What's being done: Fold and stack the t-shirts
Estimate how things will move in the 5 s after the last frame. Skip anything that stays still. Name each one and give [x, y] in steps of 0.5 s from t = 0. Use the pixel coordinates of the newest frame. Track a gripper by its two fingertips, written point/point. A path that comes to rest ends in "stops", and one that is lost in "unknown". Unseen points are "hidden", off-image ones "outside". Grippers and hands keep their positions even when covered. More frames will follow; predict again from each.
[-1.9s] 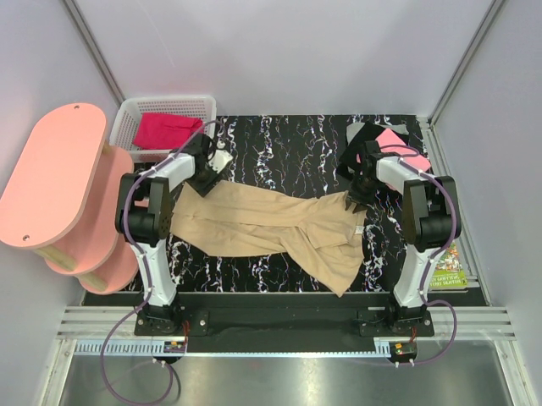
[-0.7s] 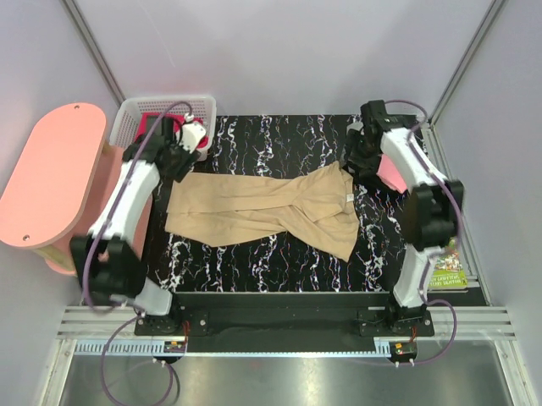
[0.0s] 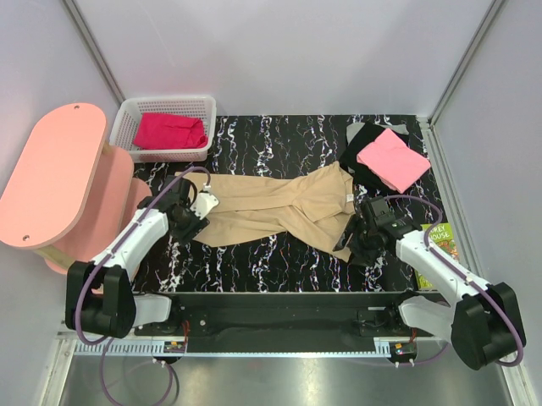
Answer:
tan t-shirt: [269, 207] [269, 207] [269, 207] [269, 207] [269, 207] [269, 207] [271, 221] [270, 224] stops
robot's left gripper: [176, 228]/[187, 240] [178, 226]/[189, 238] [182, 223]/[193, 235] [182, 230]/[194, 243] [189, 232]/[197, 241] [193, 233]/[193, 233] [185, 230]/[185, 230] [180, 242]/[180, 242] [185, 199]/[191, 210] [189, 210]/[197, 230] [181, 218]/[189, 234]
robot's right gripper: [334, 249]/[352, 261] [335, 250]/[352, 260] [338, 249]/[344, 253] [339, 248]/[342, 250] [340, 247]/[342, 249] [341, 247]/[341, 247] [347, 255]/[348, 255] [350, 266]/[351, 266] [337, 220]/[352, 227] [327, 223]/[353, 234] [325, 241]/[351, 252]

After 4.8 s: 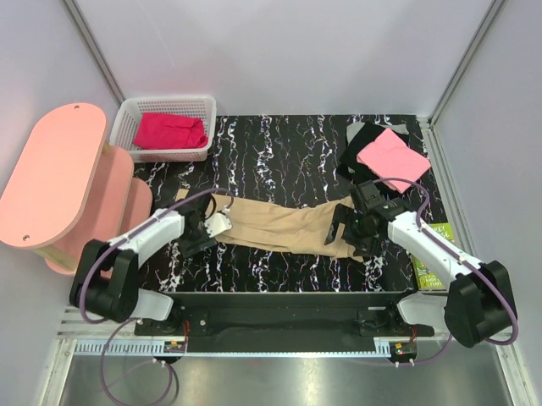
robot's left gripper: [180, 235]/[187, 252] [179, 212]/[188, 227] [180, 218]/[187, 230] [180, 224]/[182, 226] [180, 222]/[181, 223] [180, 222]/[181, 223] [180, 222]/[181, 223] [177, 221]/[178, 222] [173, 219]/[173, 220] stops
robot's right gripper: [326, 243]/[352, 253] [326, 241]/[352, 252] [326, 242]/[352, 253] [326, 243]/[352, 254] [324, 249]/[350, 260] [318, 241]/[343, 252] [328, 246]/[331, 247] [336, 247]/[338, 248] [345, 272]/[345, 272] [340, 282]/[346, 286] [324, 280]/[333, 283]

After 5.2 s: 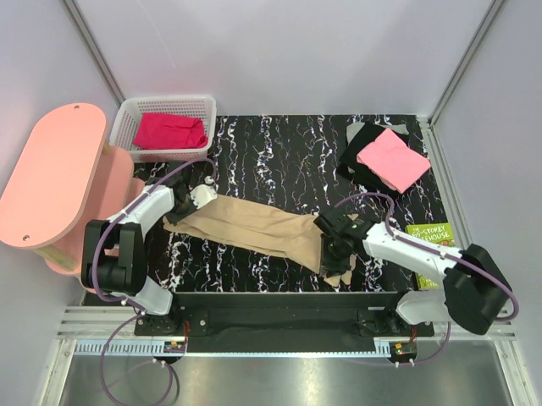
tan t-shirt: [274, 233] [274, 233] [274, 233] [274, 233] [274, 233] [274, 233] [275, 236] [275, 245] [276, 254] [275, 251] [273, 243]
robot's left gripper: [171, 219]/[172, 220] [172, 219]/[173, 220] [172, 219]/[173, 221] [172, 219]/[172, 221] [172, 219]/[172, 221] [172, 219]/[172, 221] [171, 220]/[171, 221] [166, 223]/[167, 225] [164, 225]/[165, 226] [165, 212]/[166, 214] [171, 198]/[172, 200]
robot's right gripper: [320, 274]/[326, 275] [322, 279]/[341, 279] [310, 283]/[340, 282] [322, 283]/[336, 283] [329, 283]/[335, 283] [335, 280]/[335, 280] [315, 289]/[315, 289] [310, 319]/[310, 319] [300, 358]/[300, 358] [320, 325]/[320, 325] [336, 254]/[336, 254]

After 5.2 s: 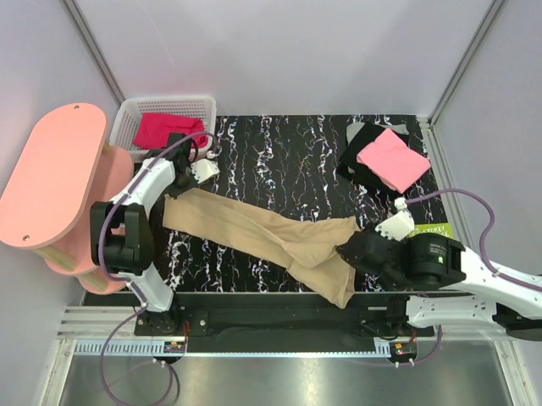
tan t-shirt: [273, 239] [274, 240] [275, 240] [276, 240] [277, 241] [275, 240] [266, 235] [259, 229] stops
robot's left gripper: [173, 194]/[174, 195] [179, 196]/[179, 197] [185, 194]/[186, 196] [168, 180]/[180, 203] [193, 183]/[206, 208] [188, 197]/[200, 219] [180, 200]/[193, 223] [180, 221]/[193, 244] [180, 213]/[193, 237] [181, 212]/[194, 236] [178, 219]/[190, 242]
robot's right gripper: [338, 249]/[338, 249] [356, 242]/[356, 242] [363, 237]/[363, 237] [346, 224]/[372, 230] [313, 222]/[341, 230] [301, 234]/[328, 242] [308, 225]/[333, 236] [306, 203]/[330, 210] [311, 196]/[337, 205] [313, 243]/[339, 252] [304, 218]/[330, 229]

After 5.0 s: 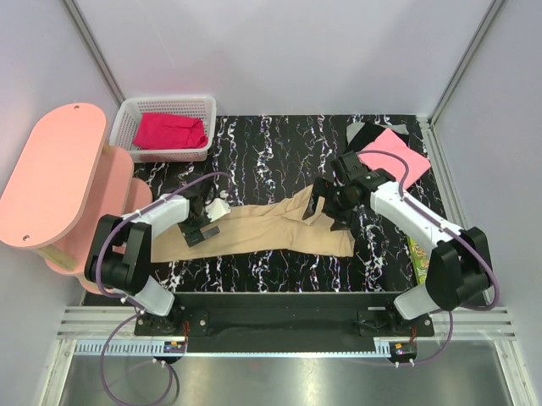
robot's left gripper: [178, 219]/[190, 242] [177, 217]/[189, 241] [170, 215]/[183, 239] [169, 215]/[182, 238] [169, 215]/[182, 238] [169, 215]/[182, 239] [164, 212]/[179, 236] [185, 218]/[196, 242] [183, 222]/[194, 246] [206, 249]/[216, 273] [220, 229]/[233, 251]
robot's right gripper: [304, 218]/[330, 229] [309, 236]/[335, 245] [322, 235]/[347, 246] [311, 216]/[336, 227] [289, 228]/[314, 237] [284, 215]/[308, 224] [301, 232]/[327, 239] [304, 231]/[330, 238] [305, 214]/[330, 222] [297, 180]/[320, 189] [306, 164]/[327, 175]

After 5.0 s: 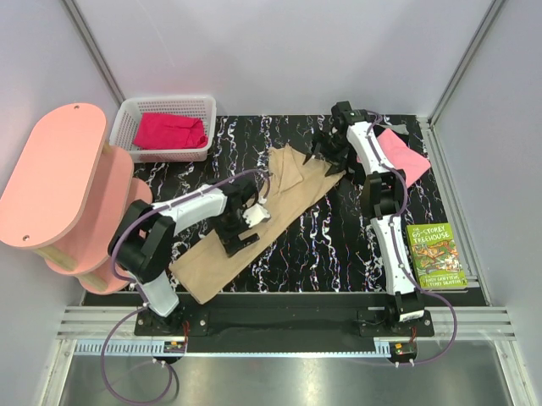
tan t-shirt: [257, 222] [259, 220] [260, 219] [263, 213] [276, 195] stops
robot's left gripper: [219, 234]/[231, 256] [201, 207]/[219, 229] [198, 218]/[216, 239] [198, 218]/[216, 239] [189, 215]/[208, 235] [147, 192]/[175, 207] [133, 202]/[162, 214] [131, 207]/[159, 214] [132, 206]/[159, 214] [145, 204]/[170, 214] [151, 199]/[175, 209]
robot's right gripper: [305, 165]/[325, 176] [303, 152]/[327, 160] [277, 202]/[302, 204] [276, 187]/[300, 191] [291, 169]/[313, 175] [244, 211]/[269, 196] [243, 258]/[257, 233] [222, 270]/[235, 246] [218, 272]/[231, 249] [230, 259]/[244, 240] [225, 262]/[235, 250]

